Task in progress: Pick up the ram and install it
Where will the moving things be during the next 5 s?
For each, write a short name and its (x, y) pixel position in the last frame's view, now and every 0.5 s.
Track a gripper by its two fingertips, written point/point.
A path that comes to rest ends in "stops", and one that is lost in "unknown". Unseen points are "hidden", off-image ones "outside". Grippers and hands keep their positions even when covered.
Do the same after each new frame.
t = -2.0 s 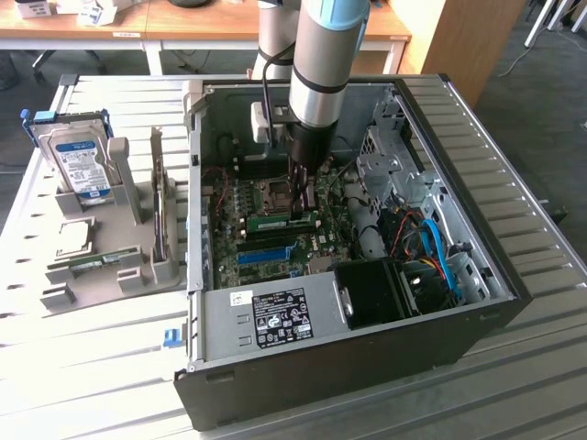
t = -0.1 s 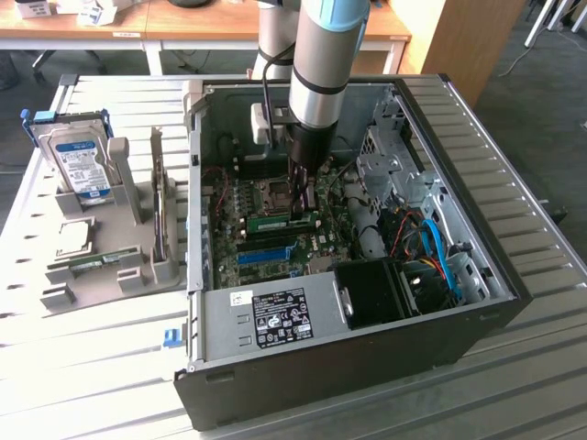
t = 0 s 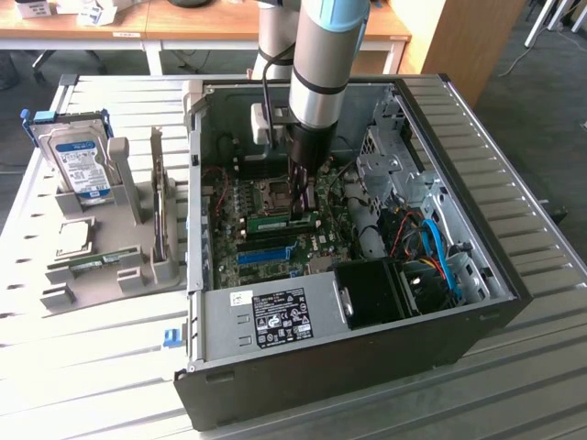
black robot gripper: (296, 220)/(296, 217) (296, 221)/(296, 219) (296, 222)/(296, 219) (296, 222)/(296, 219) (296, 222)/(296, 219) (296, 223)/(296, 217) (297, 225)/(295, 215) (297, 224)/(295, 213) (298, 221)/(295, 210) (299, 212)/(297, 201) (300, 203)/(298, 192)

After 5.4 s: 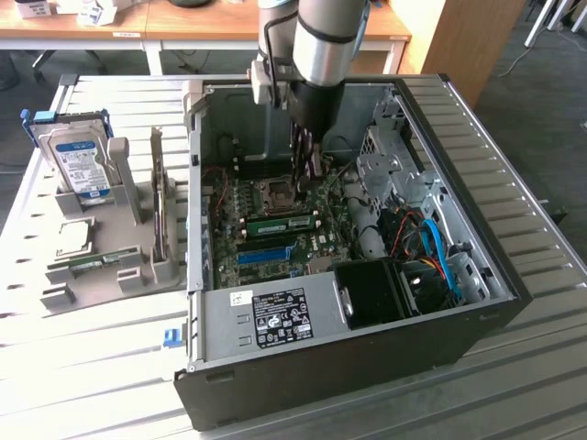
black robot gripper: (301, 197)/(299, 186) (303, 187)/(300, 176) (304, 179)/(301, 168) (305, 172)/(302, 161) (305, 166)/(303, 154) (306, 159)/(303, 147) (306, 156)/(304, 147) (306, 155)/(304, 148) (306, 154)/(304, 149) (305, 152)/(305, 150) (310, 152)/(309, 150)

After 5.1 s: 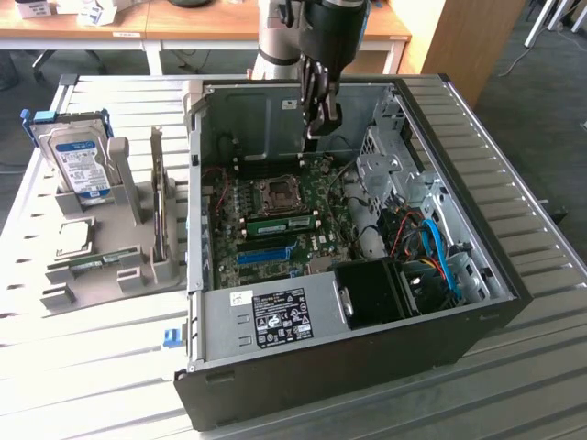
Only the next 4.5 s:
black robot gripper: (311, 152)/(310, 150) (319, 152)/(318, 150) (323, 151)/(322, 149) (323, 152)/(322, 150) (323, 155)/(322, 153) (322, 160)/(321, 158) (321, 164)/(320, 162) (320, 168)/(319, 166) stops

